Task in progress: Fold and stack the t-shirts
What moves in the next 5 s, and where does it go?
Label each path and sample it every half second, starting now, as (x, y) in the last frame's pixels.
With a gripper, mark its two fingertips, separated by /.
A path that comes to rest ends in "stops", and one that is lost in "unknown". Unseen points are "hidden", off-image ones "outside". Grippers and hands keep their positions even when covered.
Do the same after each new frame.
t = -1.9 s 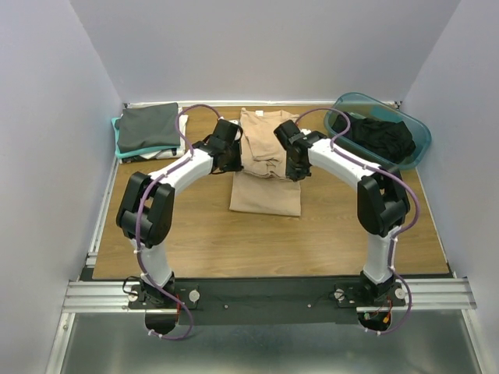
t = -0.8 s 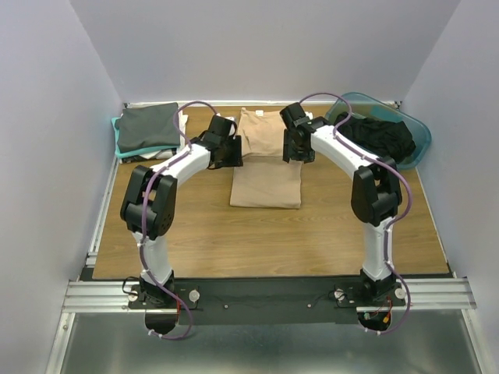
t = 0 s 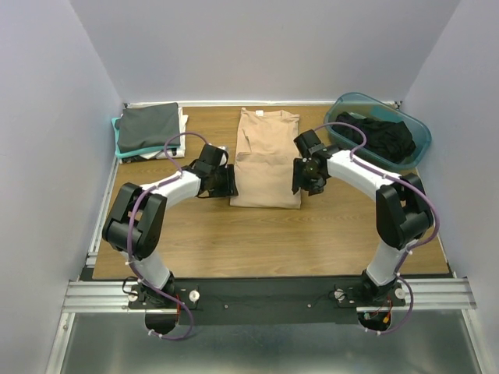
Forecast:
tan t-shirt: (267, 159) (267, 159) (267, 159) (266, 160) (267, 168) (269, 186) (269, 203) (267, 209) (267, 205) (269, 202) (270, 200)
robot's left gripper: (226, 195)/(238, 194) (227, 200)/(239, 198) (229, 202)/(240, 200) (233, 204)/(237, 203) (236, 211)/(236, 211) (238, 233)/(238, 233) (238, 249)/(238, 249) (233, 242)/(233, 242) (237, 227)/(237, 227) (232, 204)/(232, 204) (233, 187)/(233, 187)
robot's right gripper: (294, 192)/(309, 194) (294, 200)/(305, 202) (293, 206)/(304, 207) (295, 206)/(298, 207) (298, 212)/(298, 212) (306, 236)/(306, 236) (307, 251)/(307, 251) (309, 242)/(309, 242) (310, 218)/(310, 218) (310, 194)/(310, 194) (307, 177)/(307, 177)

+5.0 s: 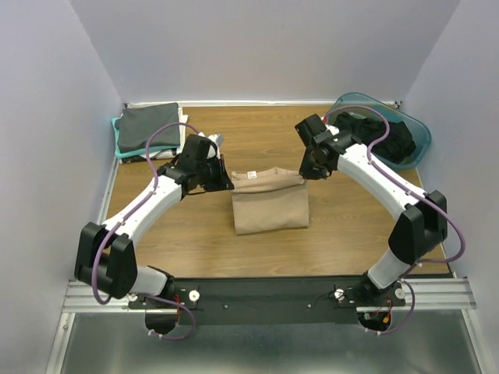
robot's left gripper: (233, 187)/(233, 187) (233, 178)/(233, 178) (220, 166)/(236, 162) (219, 176)/(234, 173) (226, 194)/(241, 192) (231, 196)/(245, 195) (232, 196)/(246, 195) (232, 196)/(246, 195) (232, 196)/(245, 194) (231, 196)/(242, 194) (233, 194)/(243, 190)
robot's right gripper: (307, 177)/(307, 177) (305, 169)/(305, 169) (293, 152)/(311, 155) (292, 152)/(309, 155) (280, 175)/(294, 176) (273, 172)/(285, 173) (268, 164)/(280, 165) (269, 142)/(282, 144) (273, 190)/(286, 192) (270, 200)/(282, 202) (269, 200)/(282, 202)

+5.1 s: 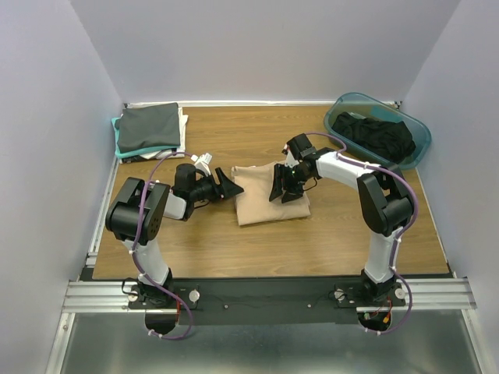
tan t-shirt: (271, 193) (271, 193) (271, 193) (264, 188) (248, 175) (215, 150) (201, 133) (185, 122) (172, 105) (164, 106) (160, 112)
robot's left gripper: (233, 194)/(243, 190) (235, 194)/(246, 189) (244, 194)/(255, 189) (255, 190)/(255, 190) (228, 170)/(229, 170) (198, 140)/(198, 140) (184, 117)/(185, 117) (177, 109)/(177, 109) (167, 95)/(167, 95) (158, 97)/(158, 97) (148, 102)/(149, 102)
robot's right gripper: (269, 200)/(281, 202) (269, 200)/(281, 202) (269, 200)/(281, 202) (269, 201)/(280, 203) (274, 204)/(287, 205) (276, 209)/(290, 210) (277, 211)/(290, 212) (277, 214)/(290, 215) stops

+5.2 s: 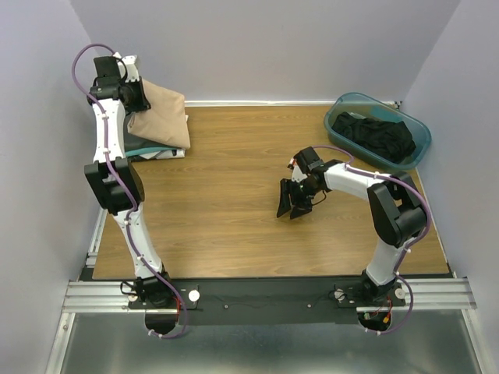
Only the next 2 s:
tan t-shirt: (159, 114) (154, 120) (150, 125) stops
robot's left gripper: (147, 106)/(148, 106) (133, 117)/(138, 116) (110, 119)/(129, 113) (126, 120)/(148, 113) (167, 161)/(192, 155)
robot's right gripper: (277, 216)/(290, 218) (278, 217)/(291, 218) (278, 210)/(293, 212) (285, 196)/(301, 197) (293, 188)/(310, 189)

